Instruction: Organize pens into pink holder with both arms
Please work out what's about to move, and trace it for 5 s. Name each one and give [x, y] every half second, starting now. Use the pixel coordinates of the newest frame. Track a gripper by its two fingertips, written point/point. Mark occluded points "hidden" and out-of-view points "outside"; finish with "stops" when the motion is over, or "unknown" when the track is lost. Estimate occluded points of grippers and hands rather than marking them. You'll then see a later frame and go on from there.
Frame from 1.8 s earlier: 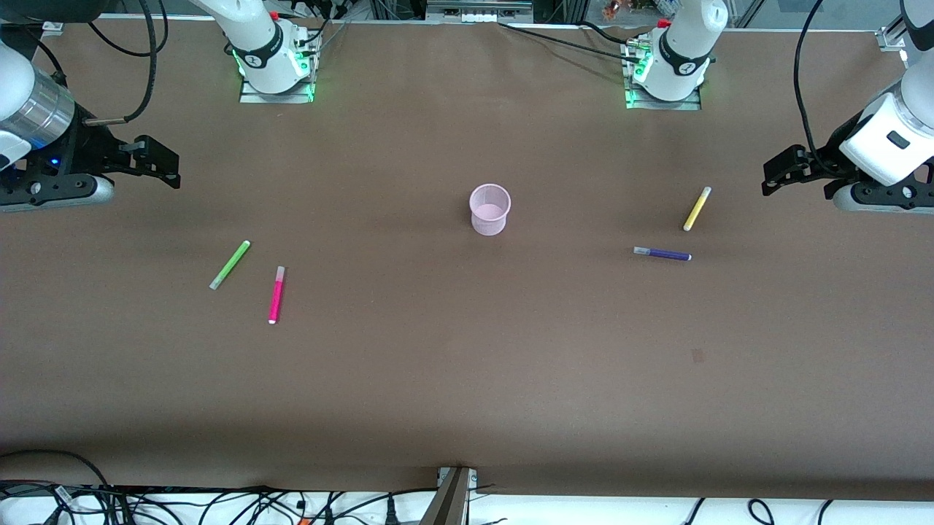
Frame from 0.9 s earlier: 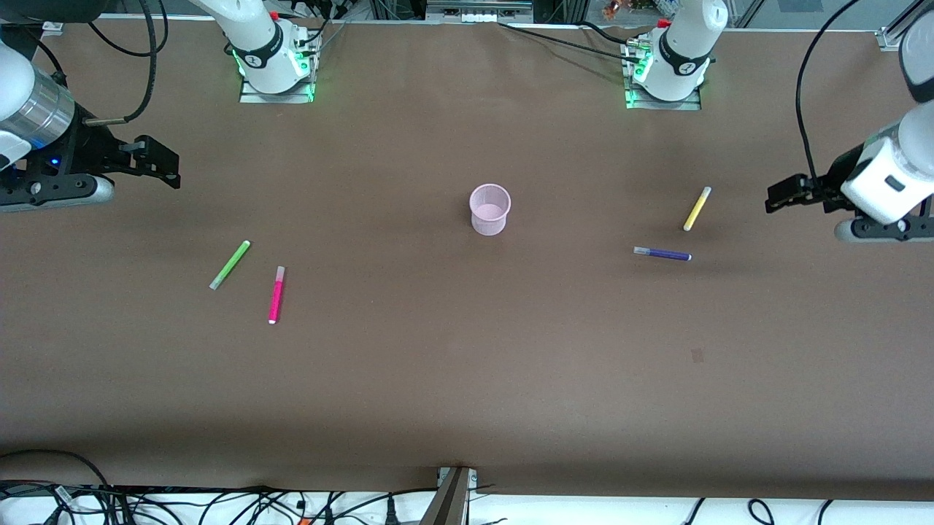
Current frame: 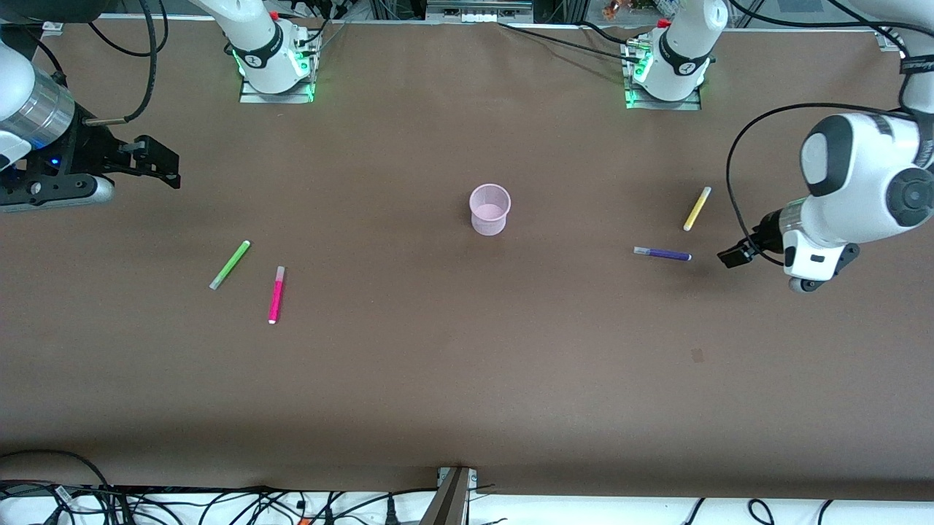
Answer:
purple pen: [663, 254] [663, 254] [663, 254] [663, 254] [663, 254] [664, 250] [668, 258] [624, 245] [562, 224] [526, 205] [510, 199]
robot's left gripper: [719, 258]/[751, 233] [684, 272]/[704, 241] [669, 274]/[688, 245] [663, 265]/[678, 243] [661, 263]/[677, 242] [665, 258]/[669, 253] [670, 267]/[674, 261] [636, 263]/[641, 257] [563, 234]/[567, 228] [529, 214]/[533, 208] [517, 207]/[522, 202]
robot's right gripper: [115, 190]/[175, 184] [115, 190]/[175, 184] [115, 190]/[175, 184] [115, 190]/[175, 184] [115, 190]/[175, 184] [115, 190]/[175, 184] [115, 190]/[175, 184] [117, 197]/[177, 191] [141, 231]/[200, 222] [172, 261]/[221, 255] [209, 280]/[252, 279]

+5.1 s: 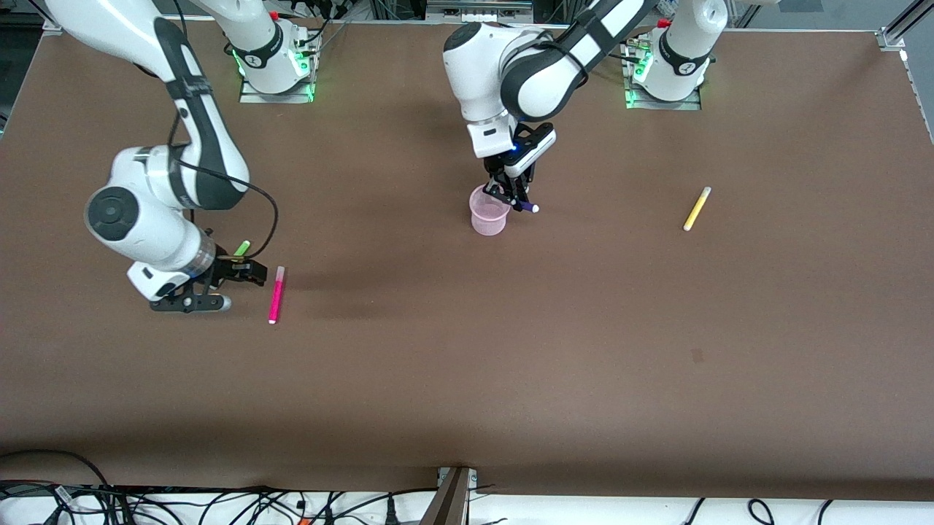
purple pen: [509, 200] [501, 204] [492, 210] stops
pink pen: [276, 295] [276, 295] [276, 295] [276, 295] [276, 295] [277, 295] [285, 298] [352, 252] [433, 186] [475, 176] [489, 191]
robot's left gripper: [516, 208]/[522, 203] [506, 211]/[512, 206] [503, 221]/[523, 201] [562, 268]/[588, 235] [663, 305]/[694, 269] [757, 296]/[794, 267] [764, 293]/[803, 265] [764, 291]/[805, 265] [780, 270]/[825, 247] [788, 236]/[839, 225] [789, 194]/[846, 194]
robot's right gripper: [217, 283]/[259, 282] [253, 290]/[286, 292] [261, 299]/[289, 300] [269, 300]/[284, 301] [269, 300]/[283, 301] [272, 302]/[281, 302] [280, 305]/[288, 304] [346, 260]/[354, 256] [446, 181]/[454, 176] [485, 183]/[491, 177] [495, 206]/[501, 200]

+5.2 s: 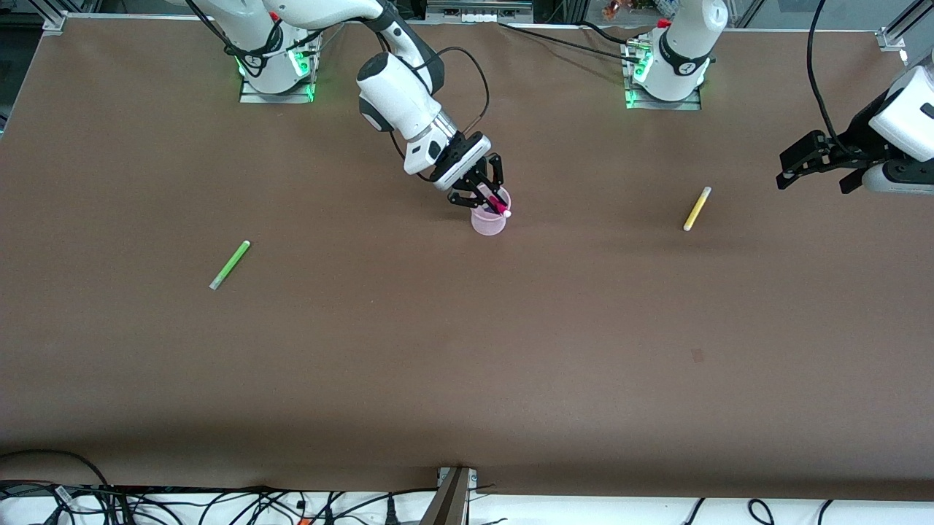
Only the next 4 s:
robot's left gripper: [780, 184]/[838, 188] [774, 190]/[831, 194] [780, 189]/[838, 194] [760, 172]/[820, 180] [766, 179]/[824, 186] [766, 188]/[825, 195] stops
robot's right gripper: [498, 211]/[504, 206] [499, 223]/[505, 218] [494, 227]/[506, 216] [489, 230]/[514, 206] [473, 236]/[506, 208] [409, 238]/[451, 213] [276, 199]/[327, 184] [168, 173]/[223, 160] [125, 181]/[184, 171]

